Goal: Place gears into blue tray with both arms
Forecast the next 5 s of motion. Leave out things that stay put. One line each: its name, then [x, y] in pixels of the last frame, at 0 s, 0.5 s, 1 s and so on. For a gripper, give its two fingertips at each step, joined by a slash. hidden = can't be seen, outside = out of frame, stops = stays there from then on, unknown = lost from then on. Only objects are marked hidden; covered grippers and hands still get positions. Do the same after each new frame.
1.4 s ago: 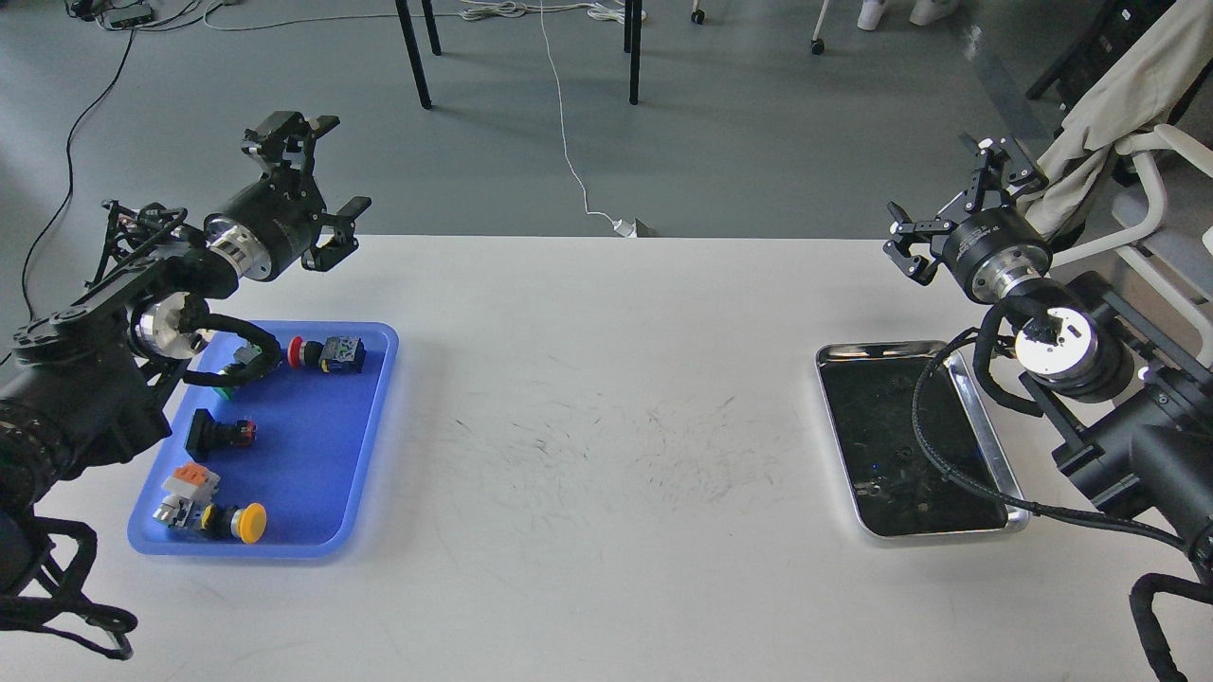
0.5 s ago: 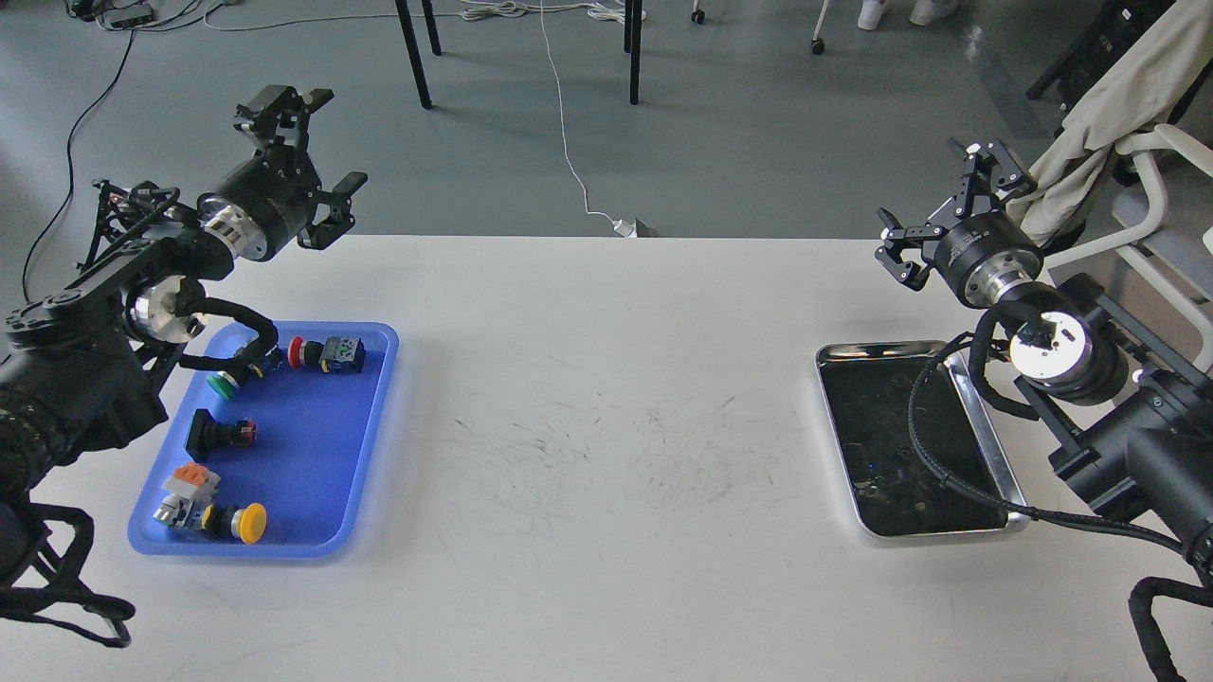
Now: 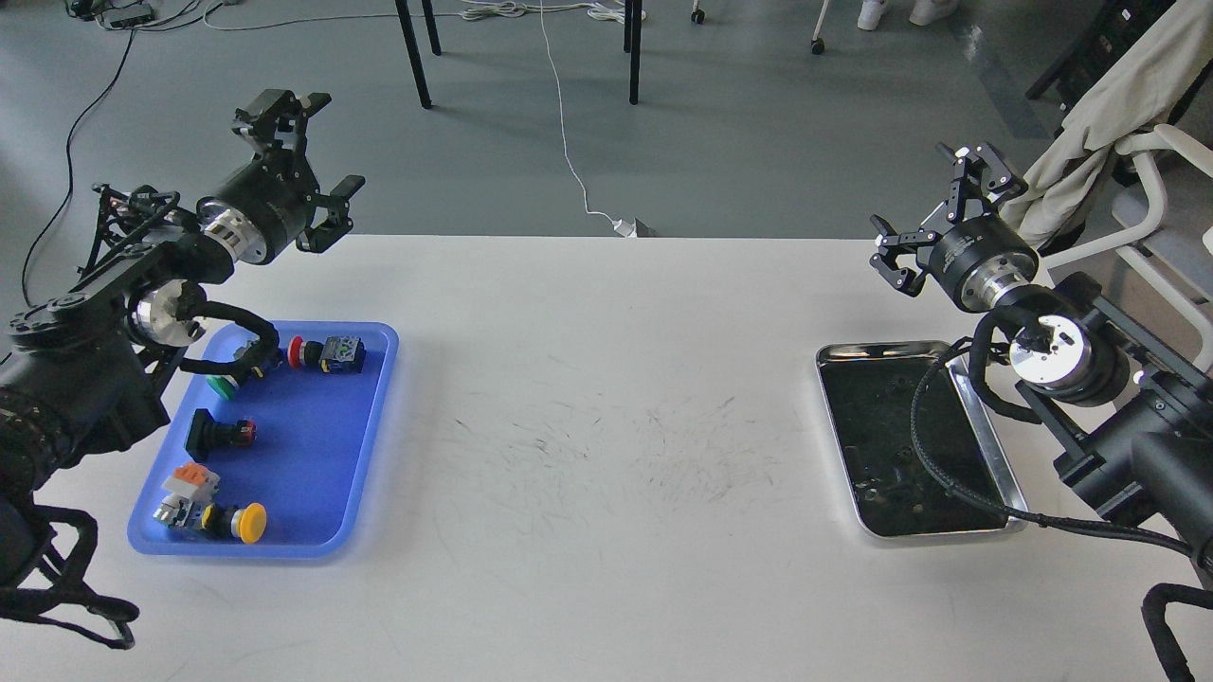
robot's right gripper: [939, 148]/[878, 213] [949, 147]/[888, 212] [949, 147]/[888, 213] [967, 149]/[908, 216] [979, 166]/[934, 240] [1000, 180]/[994, 259] [983, 205]/[1011, 268] [937, 270]/[996, 296] [954, 327]/[1022, 320] [901, 364]/[964, 352] [879, 381]/[933, 368]

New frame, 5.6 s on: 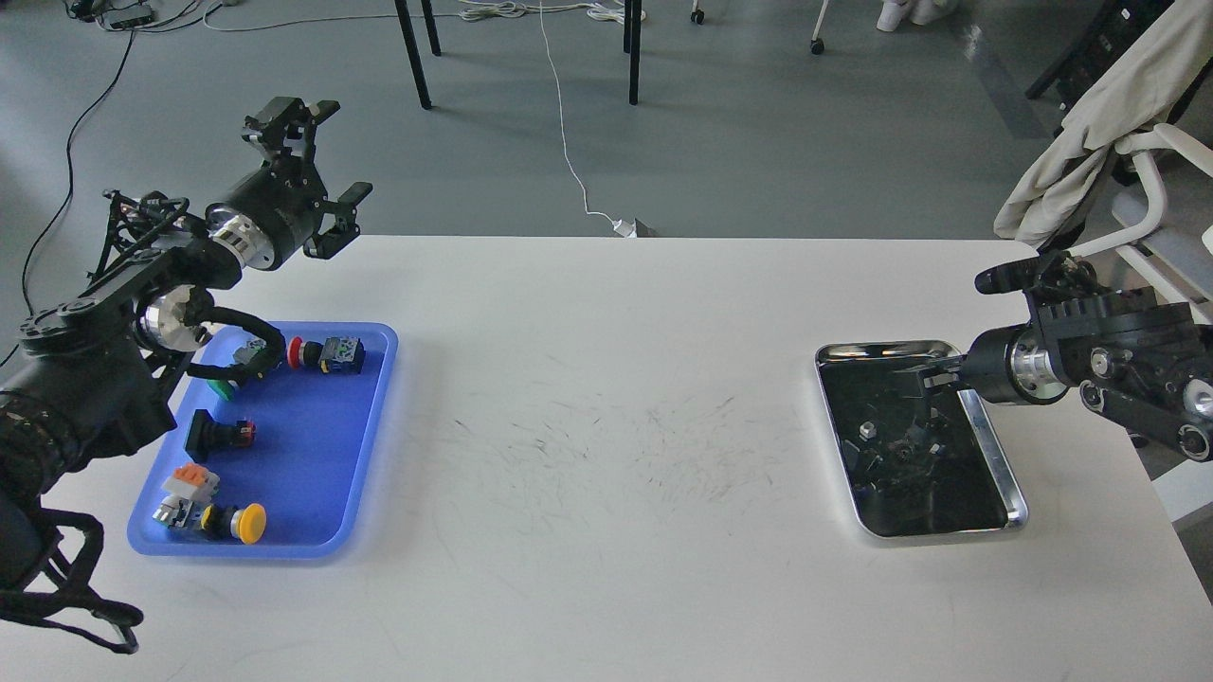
small black gear: [900, 383] [900, 383] [900, 383] [900, 383] [900, 383] [900, 383] [894, 379] [857, 341] [742, 278] [643, 280] [569, 304]
robot's left gripper: [327, 110]/[361, 183] [327, 110]/[361, 184] [326, 112]/[360, 185] [326, 113]/[360, 186] [327, 113]/[361, 187] [325, 112]/[360, 186] [327, 113]/[361, 187] [327, 114]/[361, 188] [295, 108]/[330, 182] [267, 100]/[304, 176] [259, 97]/[296, 173]
robot's right gripper: [894, 379]/[935, 369] [889, 381]/[920, 373] [897, 384]/[913, 380] [895, 381]/[920, 375] [890, 376]/[923, 368] [888, 381]/[908, 376] [894, 382]/[894, 382] [874, 343]/[875, 343] [766, 264]/[767, 264] [569, 292]/[569, 292] [568, 303]/[569, 302]

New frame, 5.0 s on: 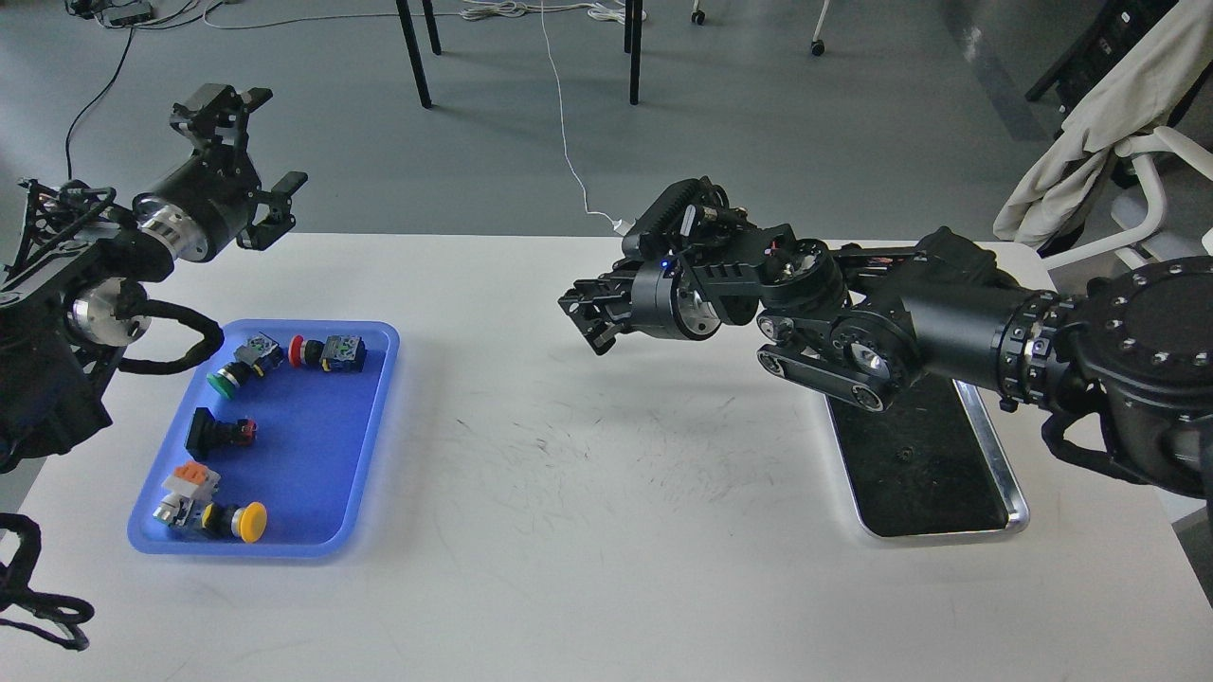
small black gear: [567, 305] [593, 324] [546, 377] [525, 435] [546, 443] [544, 443] [522, 440] stops
robot's left gripper: [259, 97]/[296, 173] [244, 92]/[283, 169] [229, 90]/[269, 167] [220, 87]/[261, 165] [196, 83]/[238, 162] [188, 82]/[230, 161] [182, 83]/[225, 162] [173, 93]/[211, 172] [180, 91]/[215, 170] [231, 71]/[261, 151] [383, 75]/[367, 141]
robot's right gripper: [570, 303]/[571, 302] [596, 322]/[596, 321] [546, 379]/[546, 379] [526, 435]/[526, 434] [546, 452]/[551, 439] [542, 458]/[556, 428] [538, 453]/[559, 412] [504, 286]/[553, 262] [558, 81]/[607, 116] outside/[782, 56] outside/[862, 63]

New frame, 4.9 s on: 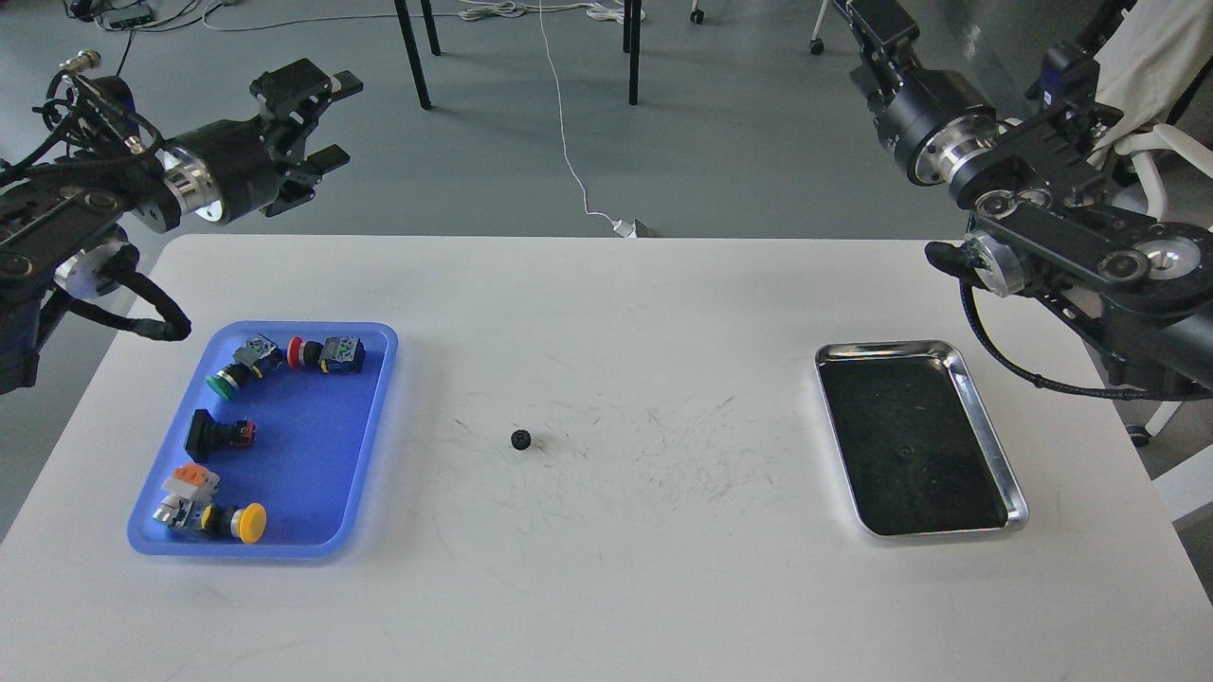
robot's left gripper: [359, 81]/[348, 149] [457, 94]/[419, 136] [500, 218]/[451, 236] [564, 313]/[513, 292] [563, 328]/[515, 309] [558, 406]/[524, 350] [565, 434]/[536, 374] [577, 441]/[546, 384] [568, 449]/[542, 400] [563, 476]/[542, 421] [531, 453]/[510, 398]
robot's right gripper: outside/[858, 63] outside/[886, 68] [988, 4]/[977, 86] [1051, 27]/[1014, 111] [1080, 44]/[1034, 126] [1100, 94]/[1042, 170] [1101, 127]/[1030, 195] [1039, 183]/[982, 249] [1015, 168]/[968, 237] stops

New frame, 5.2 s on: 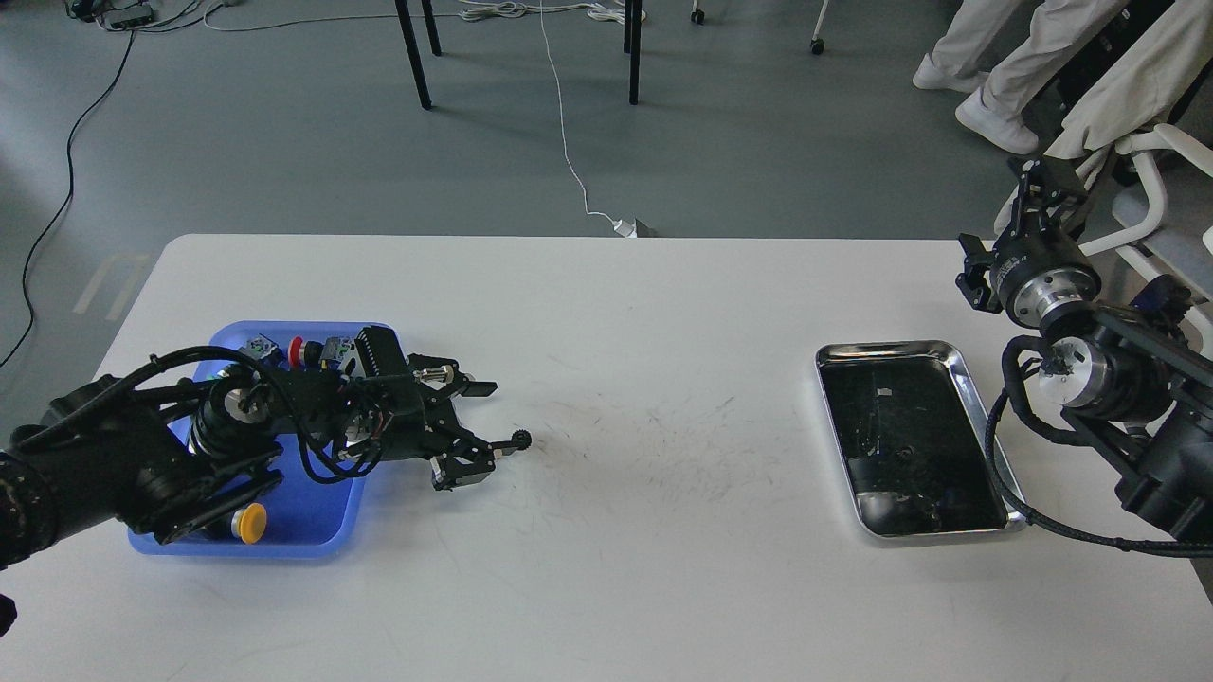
small black gear: [521, 439] [521, 439] [521, 439] [521, 439] [521, 439] [521, 438] [515, 434] [478, 411] [401, 368] [313, 396] [308, 407]
robot's left gripper: [516, 447]/[495, 395] [529, 450]/[509, 399] [537, 454]/[518, 408] [547, 465]/[530, 423] [536, 456]/[522, 420] [530, 447]/[521, 427] [526, 442]/[523, 435] [499, 414]/[496, 408] [395, 361]/[392, 355] [322, 405]/[318, 400] [320, 417]/[312, 405]

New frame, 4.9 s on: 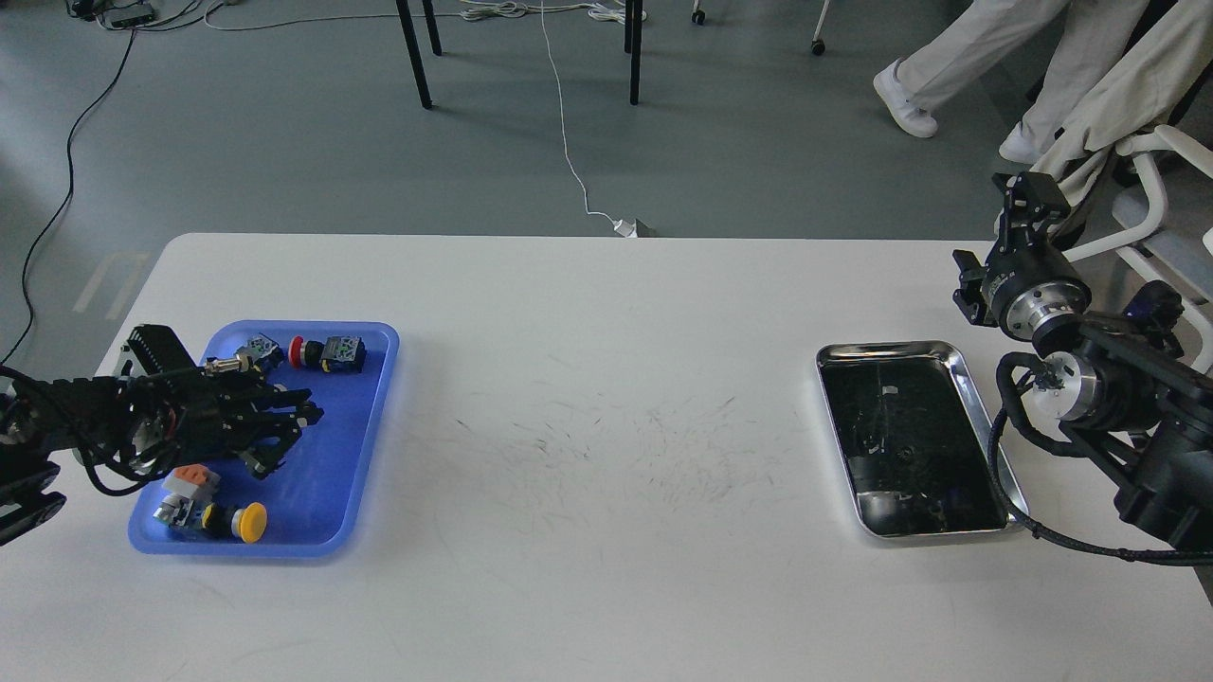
robot's left gripper: [314, 412]/[308, 403] [324, 412]/[312, 397] [322, 401]/[292, 370] [303, 288]/[250, 273] [227, 160]/[183, 189] [171, 82]/[162, 143] [252, 115]/[255, 179] [262, 118]/[279, 187] [267, 119]/[292, 190] [274, 107]/[309, 180] [277, 108]/[313, 180]
robot's right gripper: [1000, 176]/[961, 245] [1002, 175]/[963, 244] [1000, 173]/[961, 242] [999, 165]/[962, 237] [984, 190]/[972, 261] [1013, 210]/[1009, 285] [1005, 273]/[1034, 327] [974, 328]/[1023, 359] [961, 373]/[1020, 379] [947, 378]/[1006, 379] [924, 429]/[980, 410]

